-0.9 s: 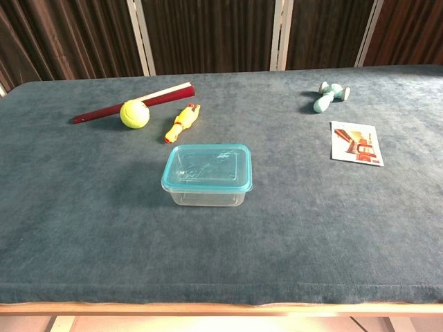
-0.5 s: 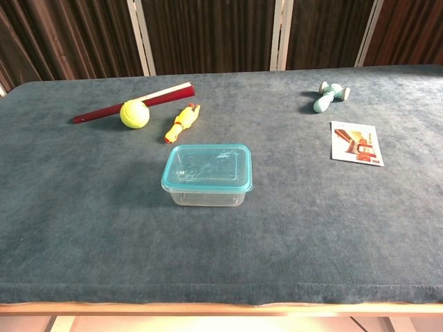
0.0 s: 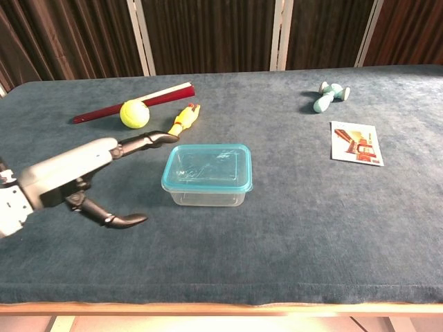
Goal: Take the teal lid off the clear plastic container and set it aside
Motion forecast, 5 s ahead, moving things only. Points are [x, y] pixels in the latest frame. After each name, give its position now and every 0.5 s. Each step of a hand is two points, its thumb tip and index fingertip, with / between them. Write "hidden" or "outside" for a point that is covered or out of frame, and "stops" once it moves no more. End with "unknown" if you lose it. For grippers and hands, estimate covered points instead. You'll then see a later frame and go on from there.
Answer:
teal plastic lid: [208, 167] [208, 167] [208, 167] [208, 166] [210, 167] [219, 174] [233, 179] stops
clear plastic container: [208, 177] [208, 177] [208, 177] [208, 176] [210, 178] [219, 184] [233, 190] stops
left robot hand: [147, 218]/[178, 139] [179, 199]/[204, 133] [187, 198]/[214, 136] [192, 198]/[219, 139] [196, 199]/[221, 140] [206, 207]/[231, 145] [219, 214]/[244, 150] [219, 213]/[243, 149] [219, 213]/[243, 149] [217, 213]/[242, 150] [216, 215]/[242, 151]
right robot hand: outside outside outside outside outside outside [405, 201]/[359, 142] [314, 203]/[296, 173] [283, 209]/[271, 187] [269, 212]/[260, 192] [267, 208]/[260, 188]

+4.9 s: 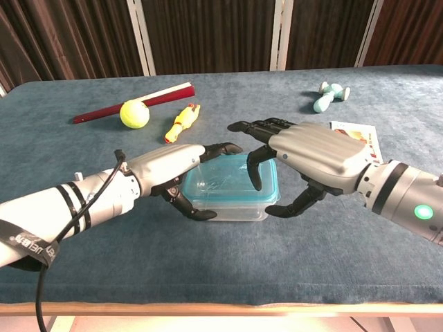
teal plastic lid: [230, 178] [229, 178] [230, 176] [229, 174] [227, 171] [239, 147] [256, 110] [310, 90] [352, 103] [350, 160] [361, 187]
clear plastic container: [230, 190] [229, 191] [229, 192] [229, 193] [229, 194] [244, 196] [243, 199] stops
left robot hand: [216, 215]/[242, 151] [215, 216]/[242, 151] [215, 217]/[242, 153] [215, 218]/[242, 154] [215, 220]/[242, 154] [217, 204]/[241, 135] [200, 174]/[224, 107] [115, 166]/[140, 99] [30, 174]/[54, 107] [3, 190]/[26, 123] outside
right robot hand: [266, 210]/[259, 190] [269, 205]/[262, 185] [266, 198]/[261, 177] [260, 187]/[256, 171] [251, 171]/[250, 165] [252, 143]/[251, 138] [265, 99]/[264, 92] [318, 77]/[316, 69] [360, 93]/[348, 78] [382, 165]/[340, 123] [435, 214]/[368, 145]

